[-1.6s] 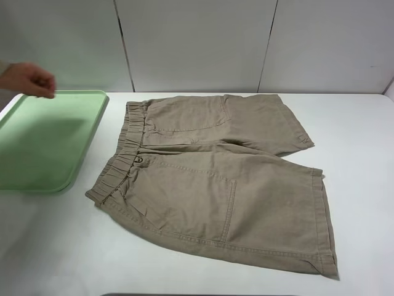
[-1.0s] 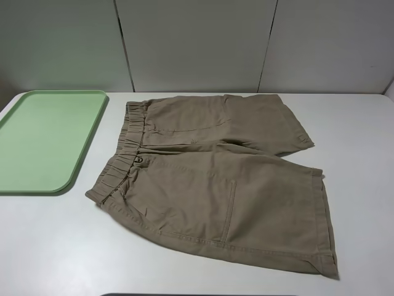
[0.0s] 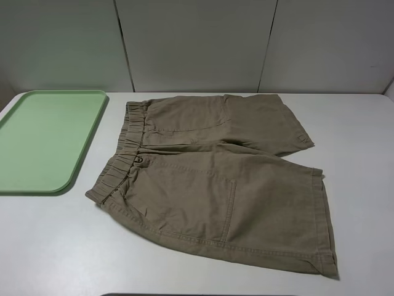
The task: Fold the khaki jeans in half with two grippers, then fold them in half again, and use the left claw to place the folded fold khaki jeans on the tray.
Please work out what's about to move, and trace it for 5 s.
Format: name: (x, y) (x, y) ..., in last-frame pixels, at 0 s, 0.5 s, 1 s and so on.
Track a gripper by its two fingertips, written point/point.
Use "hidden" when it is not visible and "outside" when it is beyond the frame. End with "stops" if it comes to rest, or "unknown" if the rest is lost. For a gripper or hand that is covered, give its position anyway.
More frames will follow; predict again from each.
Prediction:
left gripper: outside outside outside outside outside outside (49, 116)/(55, 186) (76, 141)/(71, 200) (82, 165)/(69, 218) (87, 189)/(67, 235) (101, 185)/(83, 226)
right gripper: outside outside outside outside outside (383, 201)/(393, 271) (372, 164)/(355, 231) (356, 191)/(344, 253) (343, 207)/(338, 262) (329, 223)/(331, 271) (319, 222)/(323, 268)

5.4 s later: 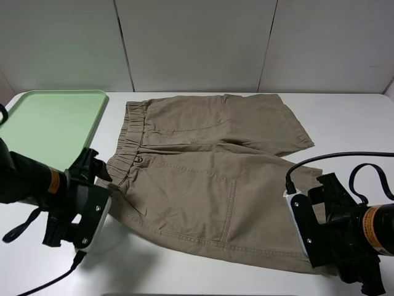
khaki shorts: (222, 180) (222, 180) (222, 180) (222, 180) (222, 180) (222, 180) (222, 180) (221, 178) (217, 171) (213, 156) (216, 138)
left gripper: (112, 181)/(97, 219) (108, 169)/(99, 209) (115, 168)/(105, 207) (118, 167)/(107, 206) (119, 166)/(108, 205) (119, 165)/(108, 204) (119, 166)/(110, 199) (115, 172)/(110, 189) (106, 169)/(105, 175) (102, 153)/(102, 157) (103, 140)/(103, 145)
right gripper: (311, 221)/(316, 265) (310, 219)/(314, 263) (307, 222)/(311, 266) (310, 235)/(318, 279) (308, 237)/(317, 281) (296, 242)/(309, 283) (290, 245)/(301, 272) (291, 247)/(295, 257) (293, 221)/(294, 226) (299, 173)/(299, 178) (302, 120)/(302, 127)

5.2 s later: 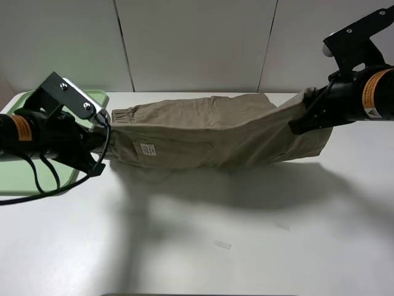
khaki shorts: (217, 131) (201, 121) (190, 121) (187, 126) (188, 130) (189, 132) (191, 134) stops
left gripper: (103, 136)/(103, 140) (81, 109)/(81, 114) (78, 102)/(78, 107) (82, 94)/(83, 107) (83, 83)/(85, 104) (82, 72)/(83, 95) (81, 61)/(81, 85) outside outside outside outside
right gripper: (303, 99)/(303, 106) (288, 86)/(288, 93) (272, 82)/(271, 89) (265, 78)/(273, 90) (265, 67)/(280, 83) (270, 56)/(285, 73) (275, 45)/(291, 63) outside outside outside outside

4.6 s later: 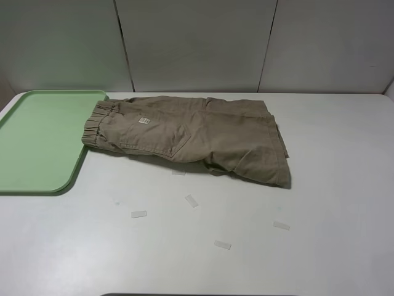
right gripper: outside outside outside outside outside outside (380, 12)/(392, 17) (323, 38)/(347, 54) (278, 42)/(301, 63) (268, 52)/(287, 70) (285, 64)/(301, 76)

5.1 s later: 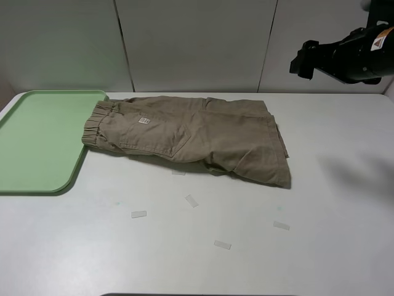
khaki shorts: (191, 135) (191, 135) (191, 135) (191, 135) (191, 135) (191, 135) (191, 135) (190, 136) (189, 138) (200, 141) (223, 143)
right gripper: (291, 67)/(305, 78) (282, 89)/(324, 91) (279, 106)/(317, 107) (276, 122)/(310, 124) (267, 132)/(300, 134) (257, 133)/(290, 134) (248, 134)/(281, 134) (244, 139)/(258, 139) (248, 142)/(255, 141) (265, 143)/(271, 140) (282, 138)/(288, 135)

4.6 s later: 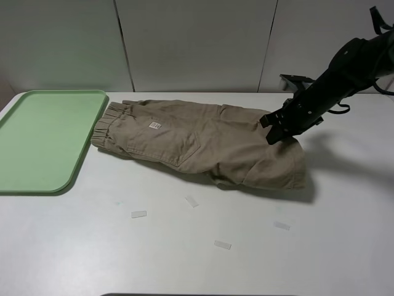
khaki shorts: (203, 141) (228, 143) (253, 146) (256, 143) (237, 139) (225, 138) (216, 134) (211, 134) (207, 134) stops
right gripper: (269, 142)/(275, 140) (286, 136)/(292, 134) (302, 130)/(308, 128) (285, 117)/(291, 115) (236, 104)/(243, 102) (210, 101)/(218, 100) (191, 90)/(204, 94) (167, 88)/(192, 98) (142, 85)/(180, 103) (156, 83)/(191, 101) (197, 81)/(217, 94)

